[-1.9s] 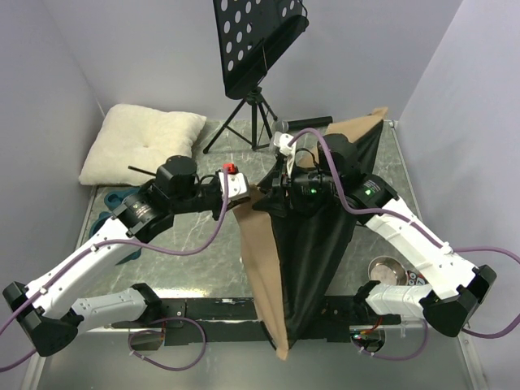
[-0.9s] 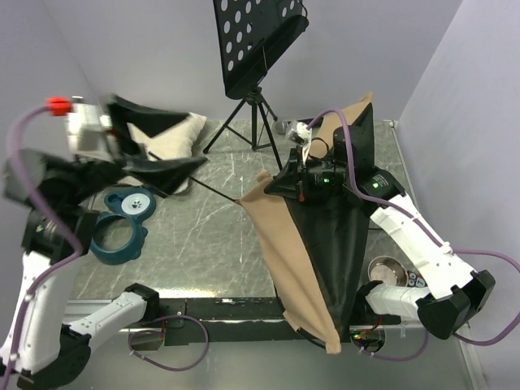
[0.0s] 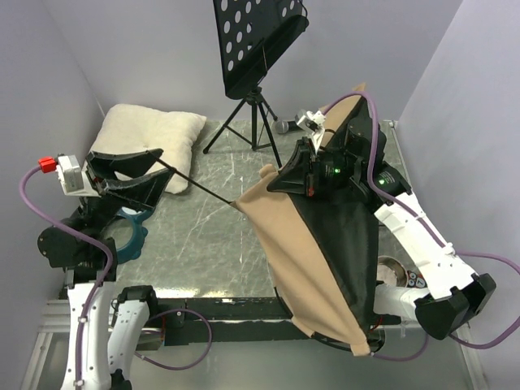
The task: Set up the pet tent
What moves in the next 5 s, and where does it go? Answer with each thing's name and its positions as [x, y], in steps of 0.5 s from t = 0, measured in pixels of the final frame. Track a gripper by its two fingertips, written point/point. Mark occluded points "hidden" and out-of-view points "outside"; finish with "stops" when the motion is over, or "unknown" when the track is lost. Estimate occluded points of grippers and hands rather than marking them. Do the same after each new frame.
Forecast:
tan and black pet tent: [317, 227] [319, 229] [320, 229] [320, 229] [315, 228] [316, 232] [319, 236] [322, 239] [324, 241] stops
robot's left gripper: [160, 148]/[171, 164] [164, 152]/[177, 177] [172, 165]/[182, 191] [166, 152]/[170, 166] [193, 156]/[193, 156] [230, 188]/[230, 188] [241, 211]/[241, 212] [244, 218]/[244, 218] [245, 219]/[245, 219] [247, 221]/[247, 221] [249, 226]/[249, 226]
robot's right gripper: [267, 187]/[267, 187] [267, 190]/[267, 190] [269, 188]/[269, 188] [269, 189]/[269, 189] [261, 189]/[261, 189] [252, 192]/[252, 192] [252, 206]/[252, 206] [252, 210]/[252, 210] [252, 217]/[252, 217] [252, 218]/[252, 218] [252, 225]/[252, 225]

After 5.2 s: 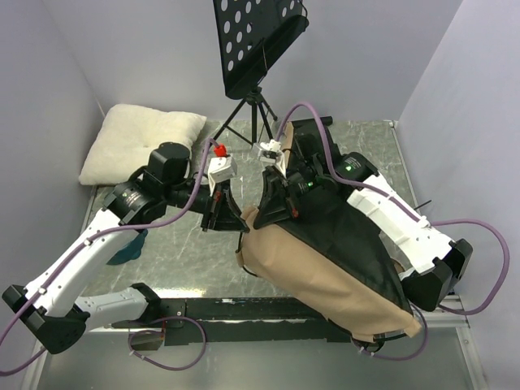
robot's left gripper: [250, 227]/[250, 228] [241, 232]/[241, 233] [250, 228]/[250, 228] [250, 229]/[250, 229] [251, 229]/[251, 229] [250, 230]/[250, 230] [251, 232]/[251, 232] [251, 232]/[251, 232] [253, 228]/[253, 228] [250, 234]/[249, 239] [251, 237]/[251, 237]

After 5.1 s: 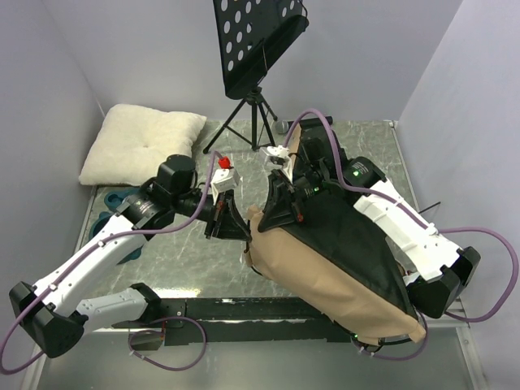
tan and black pet tent: [331, 245] [329, 245] [290, 225] [251, 205] [242, 204] [234, 202] [229, 202] stops
robot's left gripper: [252, 237]/[252, 237] [250, 234]/[250, 234] [210, 199]/[210, 199] [174, 190]/[175, 190] [135, 166]/[153, 183] [134, 95]/[159, 134] [303, 162]/[296, 198] [301, 215]/[281, 246] [308, 221]/[288, 249] [297, 228]/[287, 240] [293, 210]/[293, 210]
robot's right gripper: [257, 230]/[257, 230] [256, 229]/[255, 227] [268, 194]/[263, 167] [291, 191]/[296, 167] [318, 213]/[331, 200] [324, 216]/[336, 205] [326, 211]/[339, 193] [327, 205]/[343, 189] [327, 209]/[343, 191] [327, 211]/[344, 192] [326, 215]/[340, 195]

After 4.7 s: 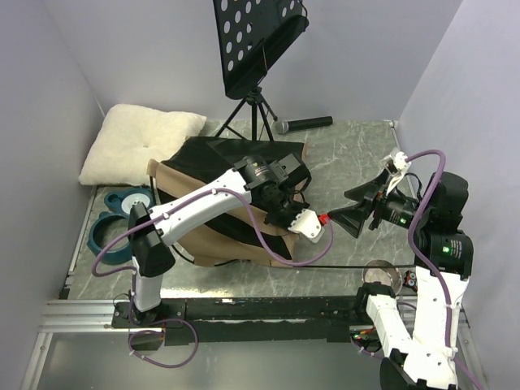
robot's left gripper: [292, 230]/[291, 232] [290, 194]/[290, 194] [293, 190]/[293, 190] [287, 170]/[287, 170] [285, 168]/[285, 168] [283, 168]/[283, 168] [283, 169]/[283, 169] [283, 169]/[283, 169] [284, 164]/[284, 164] [288, 169]/[288, 169] [292, 173]/[292, 173]
robot's right gripper: [327, 210]/[343, 192] [324, 218]/[338, 199] [333, 196]/[351, 166] [348, 201]/[382, 175] [356, 156]/[386, 142] [361, 129]/[380, 117] [358, 118]/[365, 111] [333, 144]/[333, 144] [300, 191]/[300, 191] [292, 197]/[292, 197] [290, 201]/[290, 201]

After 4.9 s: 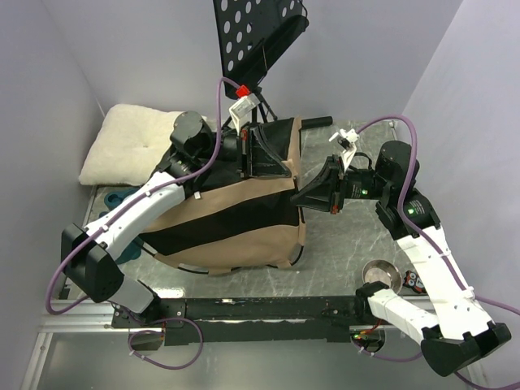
tan and black pet tent: [223, 200] [223, 200] [223, 201] [222, 201] [217, 198] [213, 201] [211, 208] [241, 192] [253, 183] [254, 181] [268, 192]
robot's left gripper: [292, 173]/[292, 173] [289, 176]/[289, 176] [293, 183]/[293, 183] [293, 195]/[293, 195] [283, 178]/[283, 178] [284, 173]/[284, 173] [279, 167]/[278, 199] [219, 172]/[223, 219] [204, 217]/[195, 251] [215, 222]/[211, 238] [223, 208]/[223, 209]
robot's right gripper: [290, 200]/[290, 200] [291, 201]/[291, 201] [291, 203]/[291, 203] [291, 206]/[291, 206] [289, 222]/[291, 207] [286, 211]/[286, 211] [290, 208]/[290, 208] [307, 194]/[307, 194] [317, 178]/[317, 178] [315, 178]/[315, 178] [317, 155]/[326, 153]

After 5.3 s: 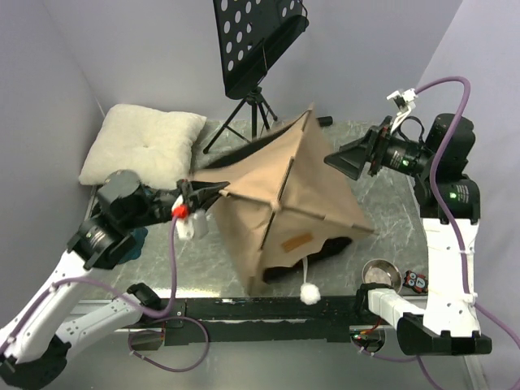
tan and black pet tent: [281, 203] [283, 252] [288, 251] [296, 236] [341, 202] [351, 153] [335, 176] stops
steel bowl: [381, 277] [383, 267] [385, 268] [392, 270] stops
robot's left gripper: [231, 186]/[231, 187] [239, 206]/[239, 207] [244, 204]/[244, 204] [232, 142]/[246, 179] [218, 110]/[241, 143] [206, 123]/[233, 146] [184, 136]/[213, 150] [124, 139]/[151, 133] [124, 136]/[149, 135] [141, 151]/[163, 152] [145, 142]/[145, 142]
robot's right gripper: [325, 158]/[340, 148] [324, 221]/[334, 194] [310, 218]/[310, 216] [335, 204]/[336, 204] [374, 180]/[374, 179] [389, 118]/[390, 118] [364, 140]/[365, 140] [347, 131]/[375, 129] [345, 142]/[377, 133] [339, 152]/[369, 143] [339, 154]/[369, 144]

